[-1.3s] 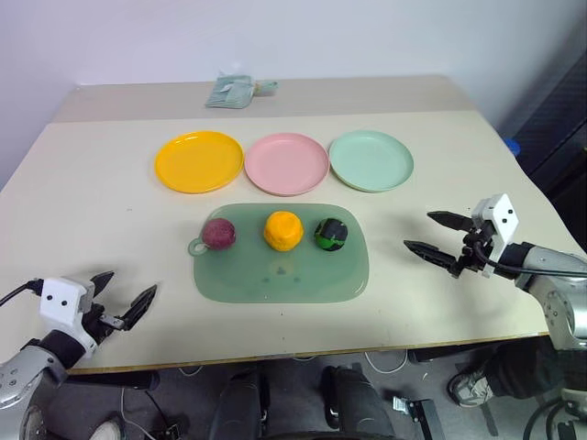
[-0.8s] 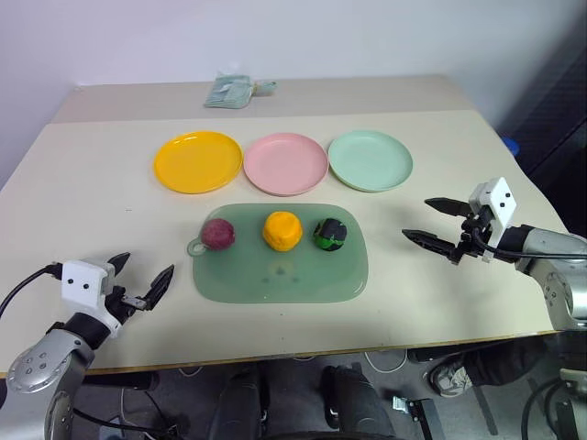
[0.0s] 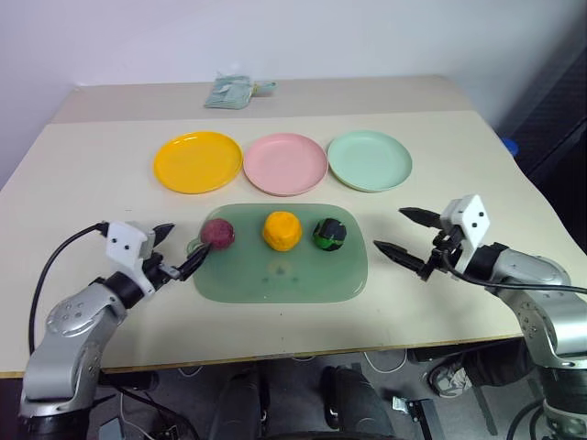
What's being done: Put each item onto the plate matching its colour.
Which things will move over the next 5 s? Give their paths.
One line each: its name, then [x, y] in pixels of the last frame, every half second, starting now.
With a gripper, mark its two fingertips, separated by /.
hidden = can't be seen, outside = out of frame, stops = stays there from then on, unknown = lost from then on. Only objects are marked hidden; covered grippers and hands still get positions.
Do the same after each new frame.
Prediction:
purple round fruit: [218, 234] [230, 210] [245, 181] [260, 151] [285, 169] [287, 181] stops
yellow-orange ball: [283, 231] [285, 231] [286, 230] [288, 230] [288, 230] [288, 230] [288, 230] [289, 226] [245, 174] [214, 153] [214, 163]
left gripper: [175, 224]/[211, 243] [203, 198]/[236, 213] [226, 172]/[257, 182] [249, 147]/[277, 151] [265, 140]/[300, 143] [261, 165]/[292, 183] [271, 198]/[292, 228] [281, 209]/[299, 238] [233, 167]/[259, 179] [197, 148]/[234, 151] [202, 140]/[247, 144]
right gripper: [399, 210]/[373, 241] [374, 213]/[350, 249] [360, 213]/[337, 251] [347, 213]/[323, 252] [351, 215]/[326, 253] [362, 224]/[338, 262] [370, 235]/[347, 274] [372, 239]/[349, 278] [368, 234]/[346, 273] [363, 233]/[341, 272] [363, 224]/[339, 263]

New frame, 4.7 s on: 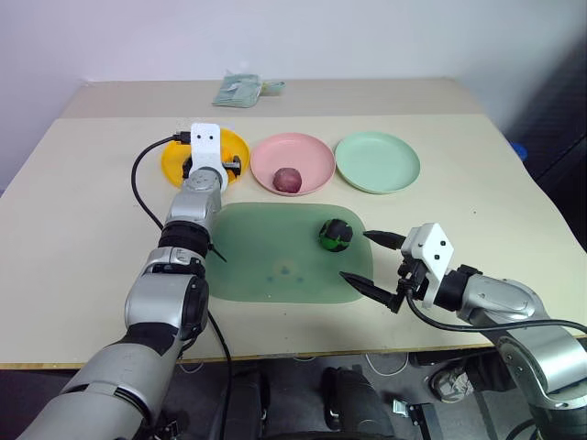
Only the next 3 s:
green and black ball: [336, 235] [336, 235] [336, 235] [335, 234] [332, 227] [336, 195] [365, 175]
left gripper: [194, 154]/[236, 156] [216, 155]/[258, 166] [262, 236]/[284, 272] [255, 242]/[276, 278] [250, 242]/[272, 277] [250, 232]/[275, 265] [246, 225]/[273, 257]
right gripper: [362, 234]/[339, 272] [359, 219]/[334, 255] [343, 212]/[318, 240] [339, 219]/[319, 244] [335, 213]/[320, 232] [339, 182]/[323, 198] [364, 157]/[347, 163]

